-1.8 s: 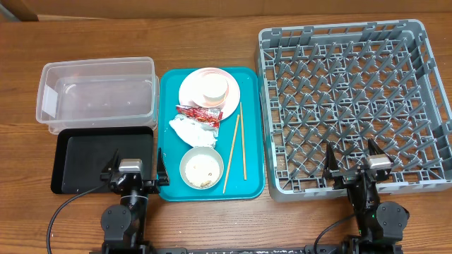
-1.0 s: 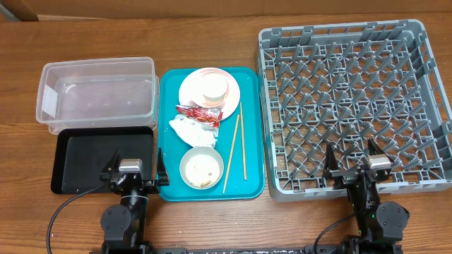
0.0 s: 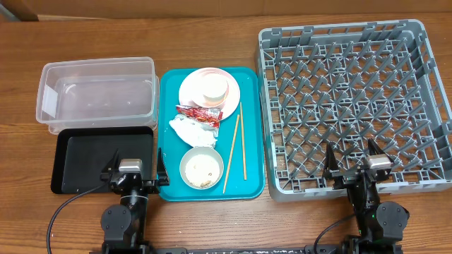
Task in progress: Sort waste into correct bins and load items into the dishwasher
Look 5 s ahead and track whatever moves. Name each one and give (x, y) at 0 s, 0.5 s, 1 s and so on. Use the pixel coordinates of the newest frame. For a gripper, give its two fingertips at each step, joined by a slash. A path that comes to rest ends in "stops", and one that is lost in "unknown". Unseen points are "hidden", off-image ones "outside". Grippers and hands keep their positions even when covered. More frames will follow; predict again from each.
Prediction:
robot's left gripper: (121, 150)/(159, 149) (122, 149)/(161, 149) (133, 150)/(171, 155) (137, 116)/(175, 116) (168, 113)/(169, 113) (184, 127)/(184, 126) (182, 136)/(196, 132) (183, 139)/(198, 136) (186, 135)/(201, 132) (185, 138)/(203, 134) (190, 140)/(198, 138)

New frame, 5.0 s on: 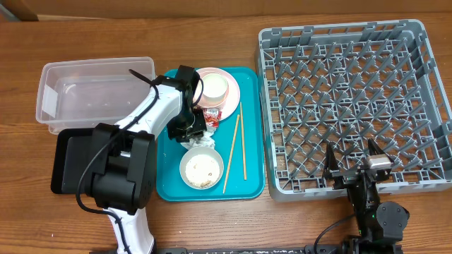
crumpled white napkin: (195, 135) (193, 131) (180, 122) (127, 97) (105, 82) (113, 97) (110, 97) stops
robot's left gripper: (190, 140)/(198, 138) (191, 141)/(191, 141) (182, 126)/(182, 126) (122, 99)/(122, 99) (100, 86)/(100, 86) (101, 99)/(112, 91) (123, 88)/(123, 87) (164, 103)/(164, 103) (196, 110)/(206, 103) (192, 118)/(199, 111) (193, 123)/(199, 117)

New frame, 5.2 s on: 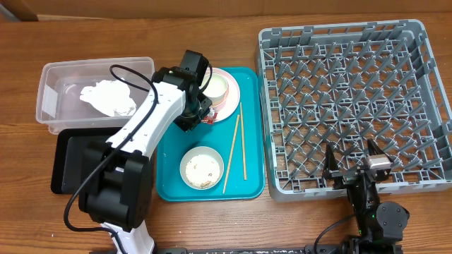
red wrapper: (195, 115) (196, 116) (198, 120) (189, 118) (149, 99) (123, 97) (122, 102) stops
robot's left gripper: (193, 123)/(199, 117) (196, 126)/(200, 122) (198, 124)/(198, 124) (189, 110)/(189, 110) (133, 89)/(133, 89) (119, 104)/(120, 102) (121, 102)/(139, 85) (197, 124)/(199, 123) (224, 157)/(231, 157) (219, 164)/(227, 164) (218, 167)/(226, 167)

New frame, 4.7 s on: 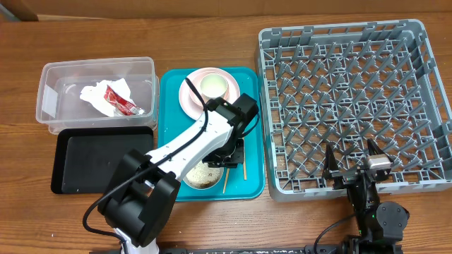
grey bowl: (201, 168) (200, 168) (198, 167) (186, 159) (183, 157) (183, 157) (181, 156) (178, 153) (175, 147) (156, 143) (133, 133)
white rice leftovers: (202, 170) (200, 170) (198, 169) (187, 161) (184, 159) (183, 159) (182, 158) (179, 156) (175, 149) (154, 145) (129, 138)
robot's left gripper: (218, 166)/(227, 166) (217, 168)/(226, 168) (217, 169)/(217, 169) (199, 162)/(206, 162) (194, 162)/(208, 163) (198, 162)/(205, 163) (199, 161)/(201, 161) (200, 161)/(200, 161) (203, 151)/(203, 151) (174, 135)/(174, 135) (140, 123)/(140, 123)

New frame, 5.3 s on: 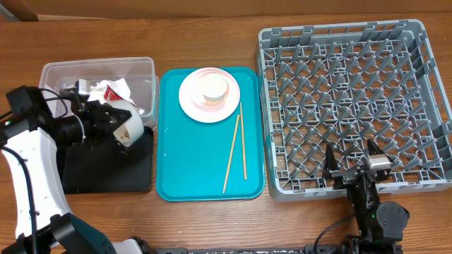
grey bowl: (125, 123) (109, 118) (101, 123) (92, 127) (89, 128) (94, 123) (95, 125) (106, 124) (124, 112) (149, 114) (174, 125)
white rice leftovers: (121, 130) (109, 138) (105, 148) (102, 158) (100, 164) stops
robot's left gripper: (130, 114)/(130, 114) (112, 110)/(112, 110) (91, 126)/(91, 126) (89, 129)/(89, 129) (87, 126)/(87, 126) (93, 123)/(93, 123) (93, 124)/(93, 124) (116, 124)/(116, 124) (118, 109)/(118, 109) (150, 107)/(150, 107) (190, 122)/(190, 122)

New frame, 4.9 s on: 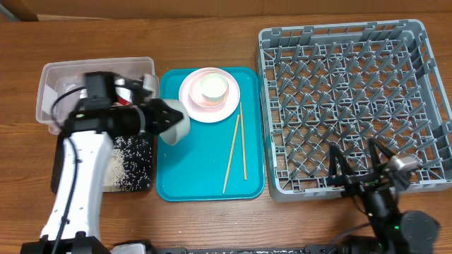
grey bowl: (172, 122) (179, 134) (184, 143) stops
robot's left gripper: (183, 117)/(184, 117) (204, 133)/(204, 133) (203, 142)/(203, 142) (199, 143)/(207, 143) (188, 107)/(198, 104) (105, 108)/(124, 92) (95, 114)/(124, 88) stops
robot's right gripper: (333, 143)/(371, 135) (330, 138)/(366, 141) (316, 135)/(341, 140) (326, 136)/(344, 140) (284, 139)/(301, 139) (227, 146)/(245, 143) (231, 142)/(242, 141) (230, 145)/(237, 144) (230, 147)/(237, 147) stops

